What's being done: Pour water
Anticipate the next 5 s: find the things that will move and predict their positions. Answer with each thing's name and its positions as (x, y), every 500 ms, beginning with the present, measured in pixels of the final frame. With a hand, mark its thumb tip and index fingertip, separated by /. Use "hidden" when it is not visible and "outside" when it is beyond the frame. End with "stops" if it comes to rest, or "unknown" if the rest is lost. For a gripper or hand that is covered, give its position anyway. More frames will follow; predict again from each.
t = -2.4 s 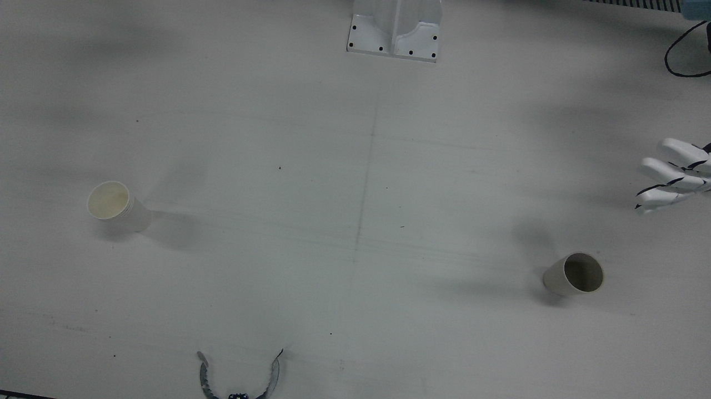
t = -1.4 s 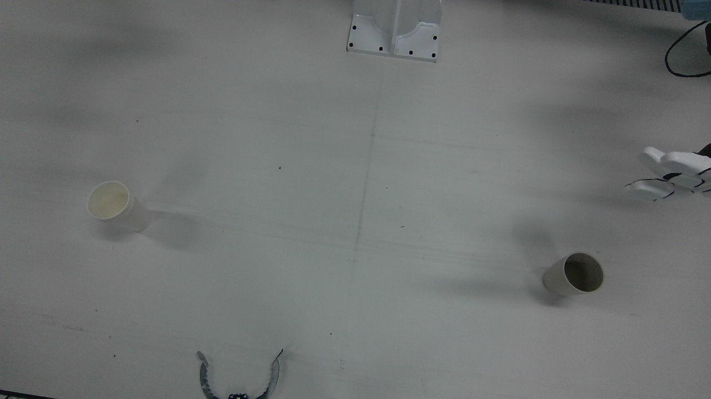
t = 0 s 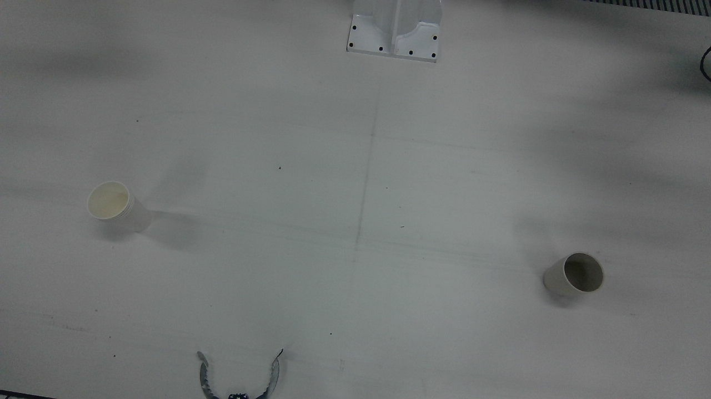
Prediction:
right robot hand: outside outside outside (692, 176)/(710, 269) (677, 204)/(710, 312) (655, 211)/(694, 330) (630, 215)/(662, 331) (606, 224)/(628, 333) (588, 230)/(604, 332) (574, 235)/(585, 331) (563, 238)/(571, 329)

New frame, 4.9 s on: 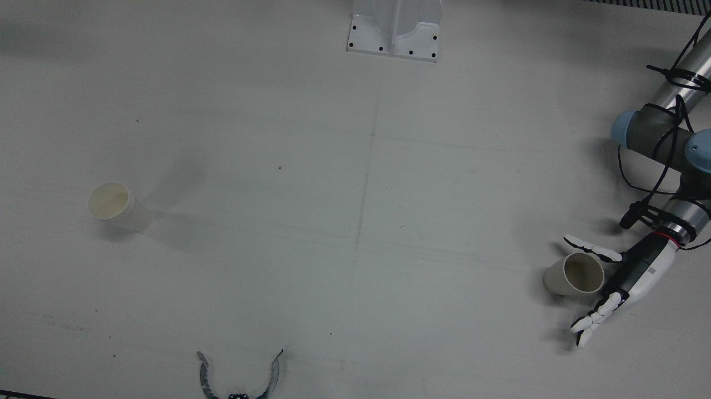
grey-beige cup: (573, 275) (573, 275) (572, 275) (571, 275) (572, 275) (572, 276) (574, 274) (578, 269) (583, 261) (594, 258) (606, 255)
right robot hand: (564, 238)/(572, 329) (561, 238)/(567, 330) (558, 238)/(562, 330) (554, 237)/(557, 330) (553, 243)/(558, 309) (552, 247)/(559, 290) (558, 249)/(559, 288) (563, 246)/(560, 282) (567, 239)/(565, 275) (579, 235)/(577, 272) (591, 232)/(590, 269)

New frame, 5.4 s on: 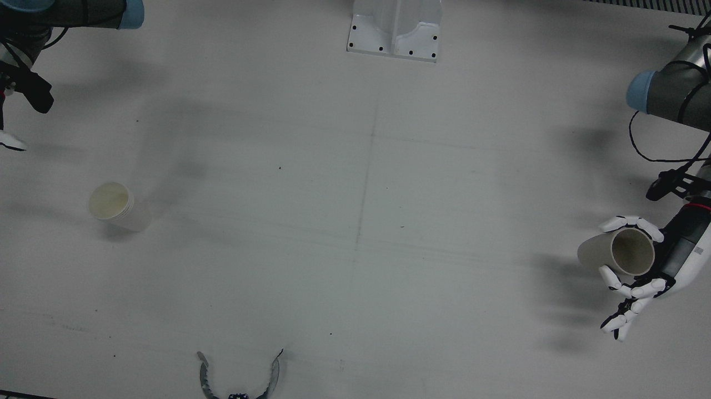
left robot hand: (26, 149)/(0, 219) (79, 162)/(20, 235) (109, 170)/(36, 242) (124, 174)/(50, 242) (138, 179)/(63, 242) (146, 184)/(73, 243) (148, 189)/(81, 244) (150, 194)/(89, 245) (147, 189)/(107, 227) (141, 187)/(114, 215) (130, 188)/(104, 214)
right robot hand: (601, 228)/(601, 267) (602, 229)/(603, 268) (603, 231)/(604, 270) (604, 234)/(604, 272) stops

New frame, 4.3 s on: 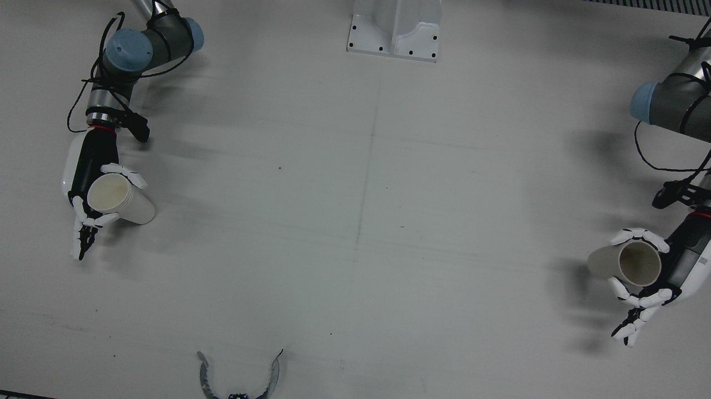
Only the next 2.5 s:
white paper cup: (119, 198) (111, 198) (107, 196) (105, 194) (105, 190) (110, 183)
grey-beige cup: (625, 263) (624, 261) (583, 248) (518, 229) (447, 196) (372, 141)
left robot hand: (146, 186)/(118, 216) (134, 188)/(108, 215) (128, 187)/(103, 213) (125, 185)/(101, 212) (126, 181)/(102, 209) (136, 174)/(108, 202)
right robot hand: (611, 242)/(610, 278) (609, 240)/(609, 277) (569, 225)/(566, 262) (504, 202)/(495, 239) (437, 168)/(419, 203) (375, 115)/(343, 146)

